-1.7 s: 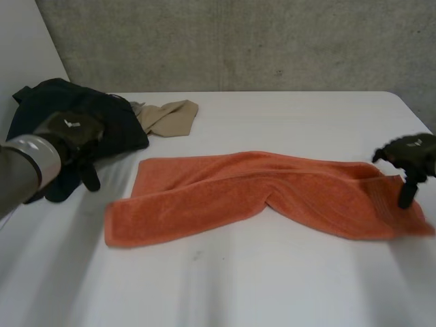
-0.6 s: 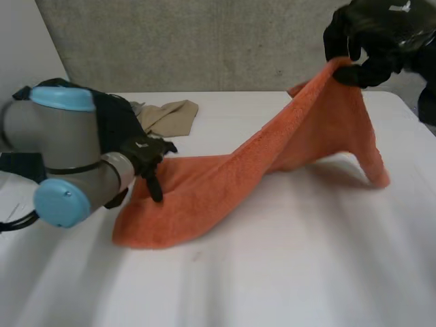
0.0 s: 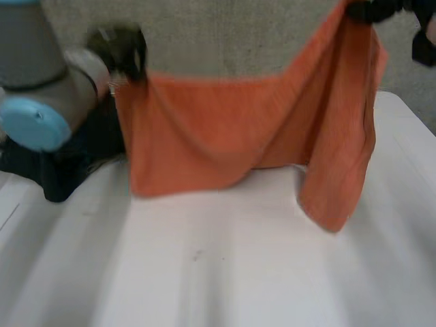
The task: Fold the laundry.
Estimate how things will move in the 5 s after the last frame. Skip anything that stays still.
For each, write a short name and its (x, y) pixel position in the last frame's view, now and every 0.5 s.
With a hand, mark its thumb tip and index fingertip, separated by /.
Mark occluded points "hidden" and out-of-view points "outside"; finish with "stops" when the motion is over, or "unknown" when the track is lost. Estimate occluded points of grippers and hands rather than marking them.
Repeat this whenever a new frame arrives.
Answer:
orange towel: (255, 126) (237, 149) (221, 167) (224, 166) (235, 168) (232, 168) (230, 170) (231, 171) (236, 182) (240, 195) (237, 184)
left robot hand: (137, 78)/(143, 74) (130, 147)/(137, 135) (125, 202)/(132, 183) (124, 193)/(133, 177) (115, 165)/(120, 152) (109, 159)/(112, 146) (105, 161)/(108, 147) (108, 166)/(113, 152) (95, 196)/(106, 180) (91, 239)/(113, 208) (108, 226)/(127, 194)
right robot hand: (347, 12)/(354, 2) (333, 117)/(331, 105) (321, 201)/(313, 186) (326, 197)/(315, 179) (343, 199)/(309, 167) (338, 184)/(306, 167) (345, 176)/(324, 158) (327, 188)/(303, 165) (370, 204)/(350, 187) (409, 214)/(393, 200) (397, 179)/(391, 172)

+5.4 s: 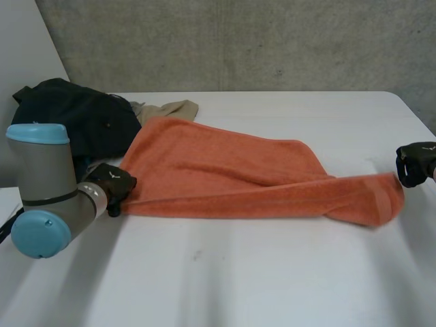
orange towel: (242, 178) (236, 177) (235, 191) (230, 185) (198, 137) (151, 120) (157, 131) (187, 177) (201, 201) (197, 191) (199, 113)
left robot hand: (114, 214)/(126, 198) (90, 117)/(97, 100) (103, 135)/(108, 120) (100, 114)/(108, 98) (111, 48)/(115, 30) outside outside (75, 93)/(80, 77) (96, 149)/(103, 136) (95, 127)/(101, 114) (99, 91)/(104, 78)
right robot hand: (407, 185)/(401, 178) outside (362, 198)/(337, 160) (356, 144)/(335, 121) (347, 118)/(335, 75) (278, 188)/(263, 153) (293, 167)/(284, 153) (334, 203)/(323, 197) (325, 234)/(313, 221) (334, 211)/(319, 192) (336, 151)/(326, 142)

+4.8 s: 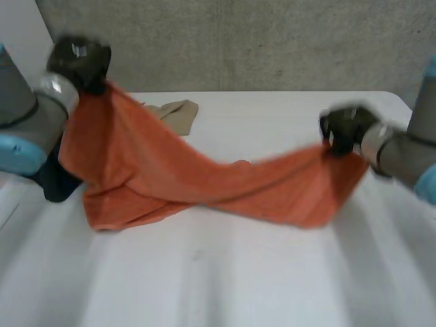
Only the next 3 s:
orange towel: (191, 172) (215, 7) (249, 152) (258, 136) (249, 47) (251, 134) (262, 219)
left robot hand: (99, 91)/(104, 78) outside (124, 178)/(135, 159) (110, 107)/(120, 92) outside (116, 150)/(126, 134) (97, 283)/(123, 259)
right robot hand: (336, 151)/(326, 142) outside (371, 193)/(361, 180) (409, 127)/(396, 112) outside (394, 157)/(385, 145) (427, 236)/(411, 226)

